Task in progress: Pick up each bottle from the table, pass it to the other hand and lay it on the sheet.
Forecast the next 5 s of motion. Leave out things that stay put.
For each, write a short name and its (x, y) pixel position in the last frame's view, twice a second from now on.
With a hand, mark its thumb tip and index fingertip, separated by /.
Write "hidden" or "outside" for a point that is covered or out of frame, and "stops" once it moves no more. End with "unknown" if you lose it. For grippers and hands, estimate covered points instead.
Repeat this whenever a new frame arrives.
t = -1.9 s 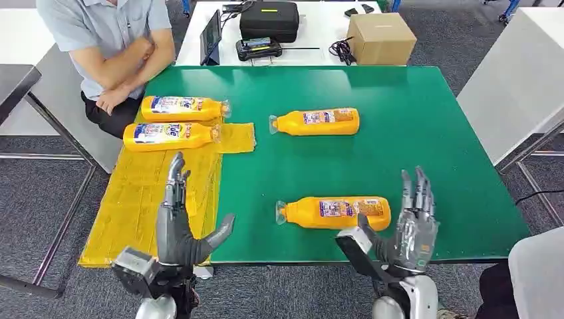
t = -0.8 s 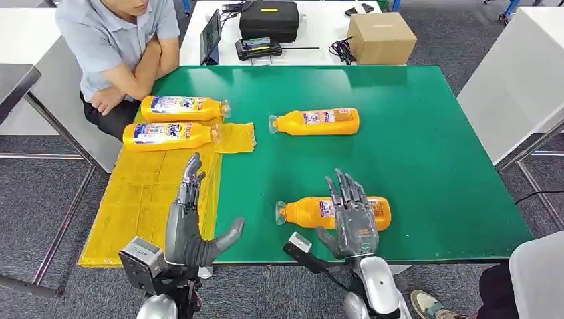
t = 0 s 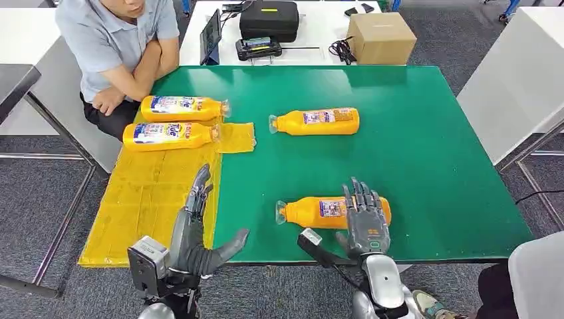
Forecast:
left robot hand: (247, 230)/(208, 164) (248, 231)/(211, 166) (257, 235)/(221, 168) (262, 236)/(227, 169) (265, 236)/(232, 170) (267, 236)/(234, 170) (268, 236)/(234, 169) (268, 235)/(234, 168) (268, 236)/(234, 169) (268, 236)/(234, 169) (264, 231)/(226, 168)
right robot hand: (337, 234)/(345, 184) (347, 233)/(357, 182) (345, 228)/(360, 179) (342, 225)/(358, 177) (339, 223)/(354, 176) (335, 223)/(349, 176) (332, 227)/(342, 180) (332, 235)/(335, 188) (330, 228)/(336, 180) (324, 205)/(339, 153) (328, 209)/(348, 155)

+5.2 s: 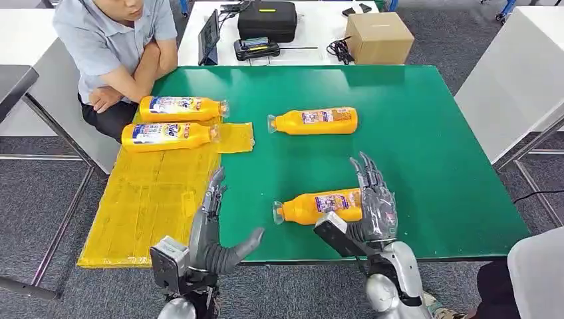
orange detergent bottle: (330, 206) (330, 206) (330, 206) (330, 205) (330, 204) (329, 202) (329, 200) (329, 198) (332, 196) (335, 194) (323, 186)
left robot hand: (262, 229)/(223, 167) (235, 218)/(189, 167) (221, 211)/(172, 167) (226, 214)/(180, 168) (232, 216)/(189, 169) (237, 217)/(195, 169) (242, 219)/(202, 169) (245, 219)/(206, 169) (250, 219)/(212, 169) (254, 219)/(218, 169) (247, 214)/(210, 172)
right robot hand: (331, 214)/(352, 158) (339, 214)/(360, 159) (345, 215)/(364, 162) (349, 216)/(361, 166) (352, 218)/(358, 170) (351, 216)/(353, 170) (349, 214)/(349, 170) (349, 212)/(348, 172) (353, 214)/(354, 177) (357, 217)/(360, 182) (342, 218)/(349, 181)

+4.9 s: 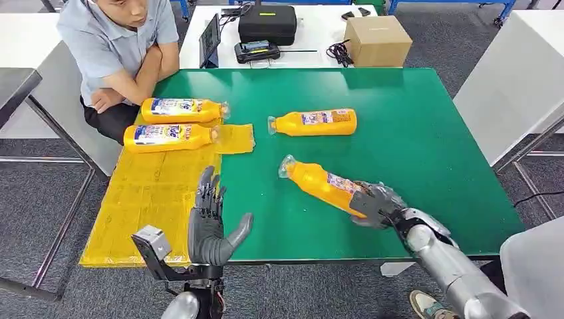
orange detergent bottle: (330, 188) (296, 178) (273, 191) (261, 199) (258, 200) (257, 199) (256, 197) (239, 189) (223, 180) (208, 175) (201, 180)
left robot hand: (250, 214)/(211, 167) (232, 216)/(206, 193) (252, 217)/(223, 189) (264, 218)/(231, 189) (266, 216)/(231, 189) (265, 212)/(231, 188) (264, 208)/(231, 186) (248, 201)/(232, 176) (233, 194)/(233, 165) (220, 190)/(232, 158) (216, 195)/(224, 165)
right robot hand: (352, 219)/(355, 182) (305, 218)/(323, 179) (287, 230)/(301, 190) (278, 240)/(289, 198) (274, 243)/(286, 200) (270, 242)/(283, 198) (265, 241)/(280, 197) (271, 233)/(287, 188) (277, 225)/(293, 179) (281, 219)/(297, 172) (276, 219)/(293, 172)
second person's hand: outside outside outside outside outside outside outside outside outside (502, 101)/(486, 101) (484, 111)/(467, 112)

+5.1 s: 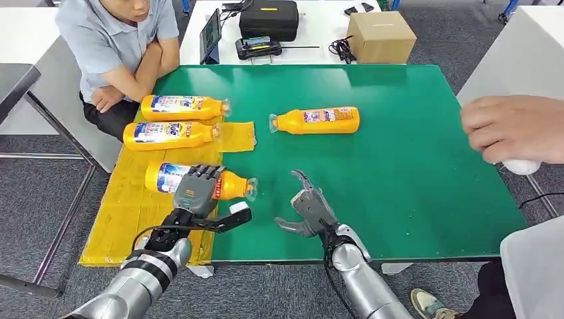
orange detergent bottle: (199, 182) (197, 182) (195, 182) (193, 182) (193, 182) (193, 182) (193, 182) (182, 174) (171, 167) (165, 162) (165, 161)
orange detergent bottle: (316, 122) (316, 122) (316, 122) (316, 122) (316, 122) (316, 122) (334, 168) (338, 182) (341, 196) (343, 204) (343, 203)
left robot hand: (215, 196)/(223, 167) (216, 194)/(223, 164) (217, 193)/(223, 161) (218, 192)/(223, 158) (230, 206)/(243, 164) (262, 234)/(246, 174) (258, 238)/(227, 183) (248, 233)/(210, 180) (237, 228)/(194, 176) (235, 225)/(188, 174) (244, 229)/(201, 175)
right robot hand: (275, 219)/(293, 172) (276, 220)/(294, 173) (278, 221)/(295, 174) (279, 221)/(296, 174) (286, 228)/(306, 182) (322, 221)/(359, 176) (348, 226)/(381, 182) (347, 225)/(375, 179) (345, 223)/(369, 176) (342, 222)/(360, 176) (343, 221)/(356, 178)
human hand (seated person) on the left: (114, 102)/(101, 112) (114, 102)/(101, 112) (114, 102)/(101, 112) (114, 102)/(101, 112) (115, 102)/(103, 113) (115, 101)/(101, 112) (124, 101)/(116, 115) (126, 104)/(118, 117) (128, 106)/(120, 119) (128, 109)/(123, 122) (128, 110)/(124, 124)
human hand (seated person) on the right: outside outside outside outside (157, 36)/(163, 43) (281, 98)/(274, 116) (306, 158)/(292, 178) (259, 154)/(250, 173) (213, 150)/(208, 168) (175, 103)/(176, 115) (159, 34)/(164, 41)

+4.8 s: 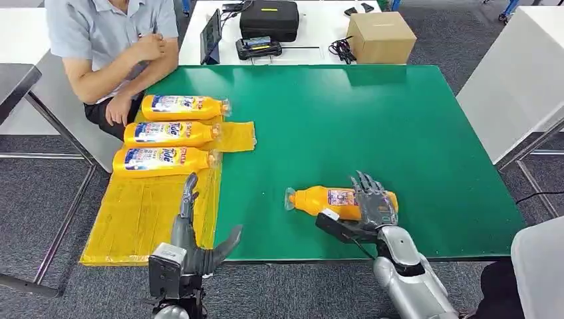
orange detergent bottle: (343, 204) (343, 203) (344, 199) (339, 197) (330, 197) (318, 197) (294, 197) (271, 197) (252, 196) (249, 196) (245, 200)
left robot hand: (241, 226)/(195, 174) (249, 233)/(209, 178) (257, 237)/(220, 181) (261, 238)/(227, 185) (262, 238)/(233, 191) (264, 236)/(237, 194) (266, 225)/(235, 190) (267, 215)/(233, 186) (269, 206)/(231, 182) (269, 204)/(229, 182) (259, 204)/(221, 182)
right robot hand: (339, 221)/(352, 178) (349, 221)/(361, 178) (357, 219)/(367, 182) (355, 221)/(362, 187) (345, 228)/(351, 191) (333, 233)/(338, 194) (310, 233)/(315, 194) (287, 234)/(292, 194) (268, 235)/(273, 194) (266, 235)/(271, 195) (271, 250)/(263, 194)
human hand (seated person) on the left: (128, 110)/(124, 124) (128, 110)/(123, 124) (130, 109)/(124, 124) (129, 108)/(124, 123) (127, 107)/(121, 122) (126, 106)/(119, 121) (126, 106)/(118, 119) (125, 105)/(118, 118) (125, 104)/(116, 117) stops

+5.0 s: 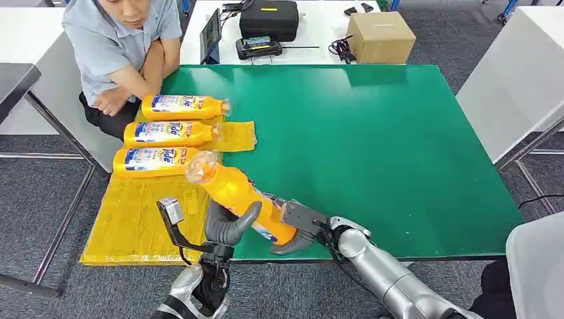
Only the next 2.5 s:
orange detergent bottle: (245, 200) (241, 197) (177, 178) (168, 178) (173, 182) (177, 187)
left robot hand: (259, 204)/(221, 182) (260, 202)/(218, 180) (189, 190)/(182, 154) (180, 191)/(181, 154) (185, 194)/(188, 160) (191, 198)/(196, 165)
right robot hand: (271, 250)/(263, 194) (272, 249)/(265, 197) (277, 237)/(274, 184) (278, 234)/(275, 181) stops
second person's hand: outside outside (555, 135)/(538, 145) (546, 138)/(526, 148) (534, 141)/(512, 152) (522, 145)/(497, 156)

